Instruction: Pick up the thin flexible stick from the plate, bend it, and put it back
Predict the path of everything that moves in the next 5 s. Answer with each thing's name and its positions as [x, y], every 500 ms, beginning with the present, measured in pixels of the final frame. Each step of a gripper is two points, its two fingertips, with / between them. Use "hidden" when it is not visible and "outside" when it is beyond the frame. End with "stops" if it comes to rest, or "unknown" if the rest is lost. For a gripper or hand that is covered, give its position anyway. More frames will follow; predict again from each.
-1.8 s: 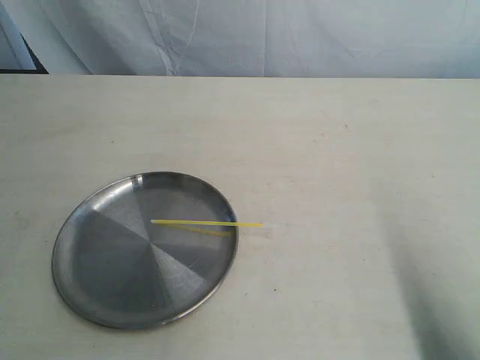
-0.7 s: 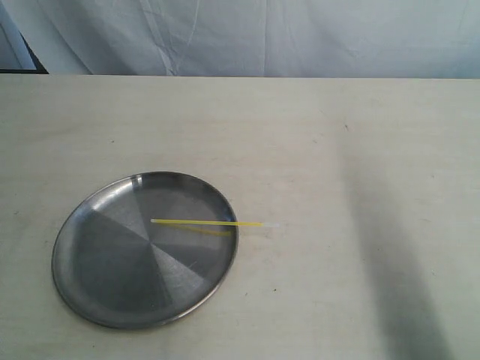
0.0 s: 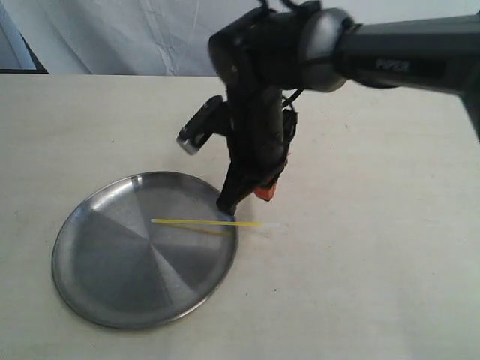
thin yellow glow stick: [215, 223] [215, 223] [215, 223] [216, 218] [218, 211] [208, 236] [201, 245] [198, 247] [165, 173] [184, 205] [236, 216]
robot's right gripper: [267, 193]/[267, 193] [230, 206]/[233, 200] [213, 227]/[232, 188] [230, 225]/[239, 209] [239, 219]/[239, 219] [226, 202]/[226, 201] [199, 235]/[219, 208] [203, 276]/[221, 246] [184, 200]/[186, 197] [206, 239]/[209, 235] [247, 278]/[249, 274]

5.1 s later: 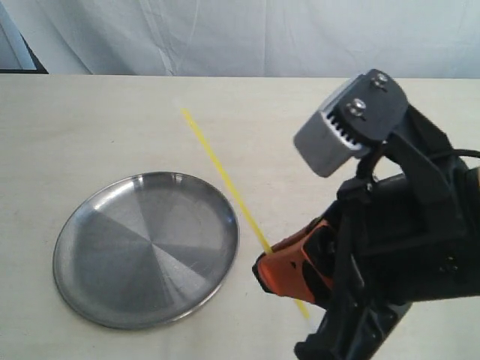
thin yellow glow stick: [247, 216] [251, 212] [234, 197] [165, 196] [144, 188] [149, 183] [173, 178] [191, 175] [207, 177] [215, 172] [223, 167]
robot's left gripper: outside [113, 97]/[111, 80] [154, 142]/[155, 126] [171, 143]/[178, 110] [172, 113]/[173, 113] [174, 105]/[174, 104] [211, 113]/[212, 113] [225, 97]/[226, 97] [226, 139]/[227, 140] [221, 121]/[222, 121] [239, 139]/[240, 139]
robot's right gripper: [258, 276]/[262, 271] [245, 280]/[248, 278] [226, 249]/[230, 247] [161, 229]/[165, 228] [135, 231]/[140, 229] [115, 264]/[163, 245] [170, 250]/[172, 249] [208, 243]/[210, 242] [218, 227]/[220, 226] [185, 237]/[187, 236] [260, 212]/[261, 211]

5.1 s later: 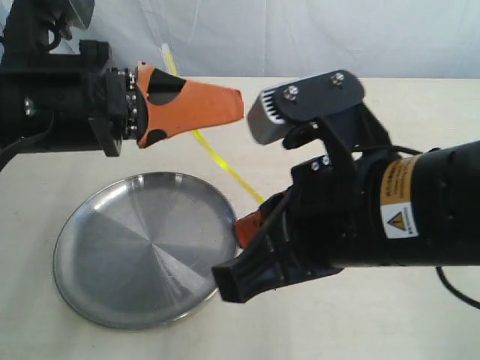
thin yellow glow stick: [224, 166] [212, 184] [211, 182] [229, 164] [200, 187] [205, 169] [191, 193] [197, 173] [175, 164] [179, 177] [190, 213]
robot's left gripper: [242, 110]/[242, 110] [219, 157]/[220, 158] [214, 118]/[215, 118] [239, 107]/[239, 106] [212, 147]/[213, 147] [227, 98]/[228, 98] [204, 131]/[205, 131] [216, 96]/[217, 96] [192, 88]/[193, 88] [166, 55]/[188, 63] outside
robot's right gripper: [242, 231]/[244, 230] [215, 204]/[216, 203] [199, 221]/[201, 220] [242, 229]/[244, 228] [179, 219]/[181, 218] [212, 239]/[214, 237] [155, 230]/[157, 228] [223, 213]/[225, 213] [163, 249]/[164, 248] [173, 244]/[175, 243] [216, 233]/[218, 232]

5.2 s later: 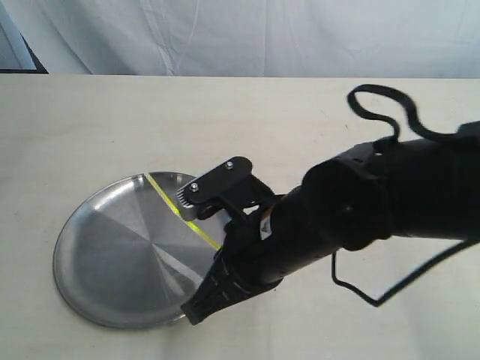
thin yellow glow stick: [195, 227] [150, 217] [154, 229] [159, 241] stops
robot's right gripper: [218, 281]/[219, 280] [166, 258]/[167, 257] [155, 268]/[176, 251] [152, 182]/[153, 181] [171, 153]/[172, 153] [353, 152]/[353, 152] outside outside stops

